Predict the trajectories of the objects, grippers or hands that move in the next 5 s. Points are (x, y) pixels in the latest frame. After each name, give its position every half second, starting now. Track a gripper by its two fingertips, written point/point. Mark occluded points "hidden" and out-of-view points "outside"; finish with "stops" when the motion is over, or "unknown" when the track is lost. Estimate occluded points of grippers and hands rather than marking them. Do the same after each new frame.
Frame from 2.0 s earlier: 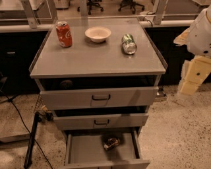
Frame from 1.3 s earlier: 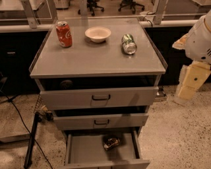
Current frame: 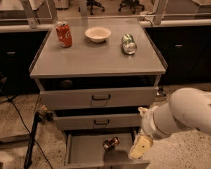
robot gripper: (138, 108)/(130, 157) (139, 106)/(130, 155) (137, 108)/(128, 157) (132, 115)/(125, 162) (129, 121)/(122, 166) (126, 124)/(120, 167) (124, 127)/(117, 168) (117, 127)/(112, 165) (111, 129)/(106, 164) (110, 132)/(105, 164) (109, 133)/(104, 165)

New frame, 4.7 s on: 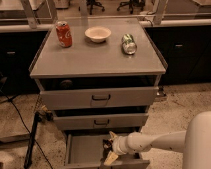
robot gripper: (110, 132)/(105, 164) (108, 134)/(103, 165) (107, 135)/(103, 165) (108, 135)/(103, 164) (110, 132)/(105, 161) (112, 131)/(108, 158) (114, 129)/(110, 155) (116, 128)/(112, 153) (117, 129)/(112, 153) (114, 134)/(111, 148) (113, 136)/(110, 146)

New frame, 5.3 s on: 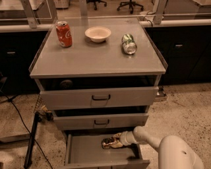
orange patterned can: (110, 143) (111, 143) (112, 143) (115, 144) (117, 144) (120, 143) (124, 140) (126, 130) (127, 124) (128, 115) (131, 98)
robot gripper: (113, 136)/(110, 146) (113, 136)/(111, 146) (115, 137)/(113, 146) (119, 137)/(116, 148) (120, 137)/(118, 148) (123, 135)/(121, 147) (127, 132)/(125, 145) (130, 122)/(127, 135) (131, 117)/(128, 130) (132, 107)/(130, 121) (136, 90)/(133, 104)

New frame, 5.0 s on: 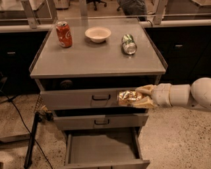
orange patterned can: (131, 98) (131, 97) (133, 91) (132, 77) (128, 64) (122, 56) (115, 53) (112, 56) (112, 59) stops
robot gripper: (136, 90)/(133, 104) (136, 88)/(133, 103) (137, 82)/(135, 97) (138, 67)/(135, 83) (134, 54)/(131, 69) (126, 45)/(125, 60) (120, 43)/(118, 58) (117, 46)/(115, 60) (116, 49)/(114, 62) stops

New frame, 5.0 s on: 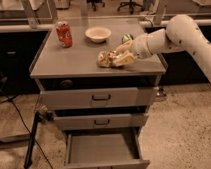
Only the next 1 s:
robot gripper: (116, 49)/(113, 63) (119, 44)/(114, 67) (122, 39)/(116, 72)

